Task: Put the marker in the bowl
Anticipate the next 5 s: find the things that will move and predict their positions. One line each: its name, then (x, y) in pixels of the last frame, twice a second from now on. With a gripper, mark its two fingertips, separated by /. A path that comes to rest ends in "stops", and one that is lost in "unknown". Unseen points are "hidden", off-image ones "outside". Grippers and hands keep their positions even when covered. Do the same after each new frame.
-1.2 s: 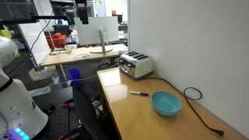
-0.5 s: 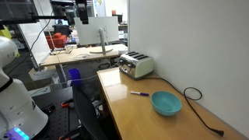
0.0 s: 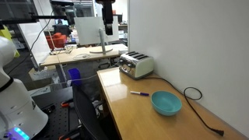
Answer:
white marker with purple cap: (140, 93) (140, 93) (140, 93) (140, 93) (140, 93) (140, 93) (140, 93) (140, 92) (140, 91) (144, 87) (153, 88)
gripper: (111, 35)/(109, 34) (126, 52)/(125, 48) (128, 67)/(128, 62) (132, 80)/(133, 74) (134, 86)/(136, 80) (137, 92)/(137, 84) (137, 95)/(137, 88) (138, 95)/(138, 91) (139, 93)/(139, 91) (142, 86)/(141, 85) (151, 89)/(150, 88)

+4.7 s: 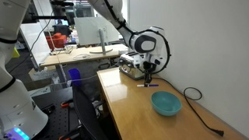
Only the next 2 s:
white marker with purple cap: (148, 86) (158, 90) (166, 96) (165, 105) (165, 105)
gripper: (146, 86)/(146, 85) (156, 91)/(155, 90) (165, 95)/(164, 93) (169, 96)/(167, 92) (165, 85)/(162, 77)

